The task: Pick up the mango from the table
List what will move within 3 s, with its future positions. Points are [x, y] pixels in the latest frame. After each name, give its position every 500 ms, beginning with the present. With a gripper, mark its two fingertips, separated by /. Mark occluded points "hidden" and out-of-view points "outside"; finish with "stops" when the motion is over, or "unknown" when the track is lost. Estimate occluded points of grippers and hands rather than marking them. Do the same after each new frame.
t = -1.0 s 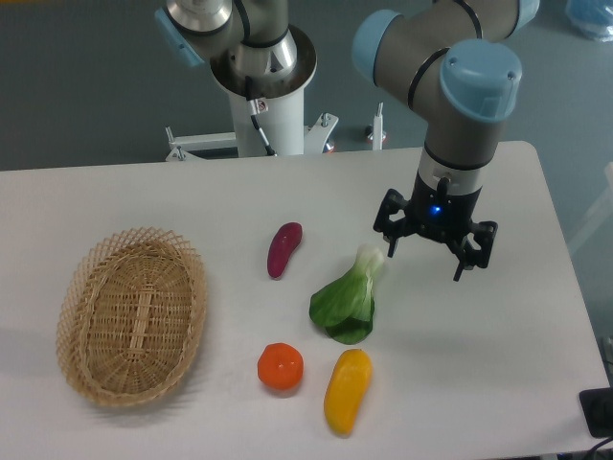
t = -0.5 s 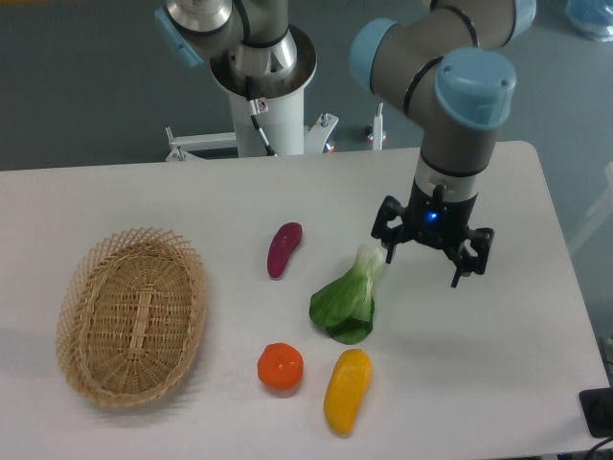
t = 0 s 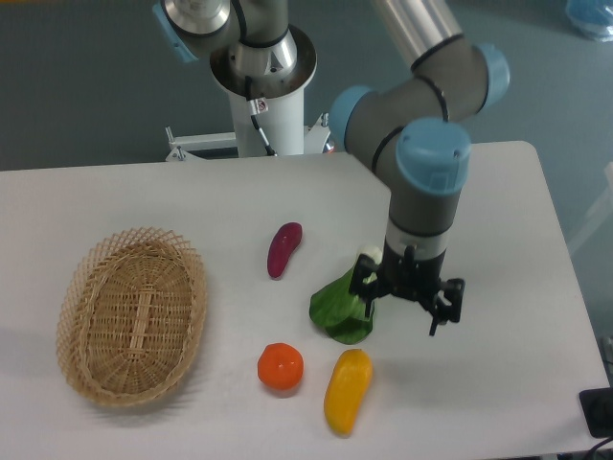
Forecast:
yellow mango: [347, 391] [347, 391] [347, 391] [347, 391] [352, 390] [351, 338] [350, 286]
gripper: [419, 328]/[362, 310] [387, 366]/[336, 348] [370, 373]/[321, 353] [362, 384]/[324, 370] [360, 383]/[333, 373] [367, 337]/[336, 328] [364, 269]/[334, 256]

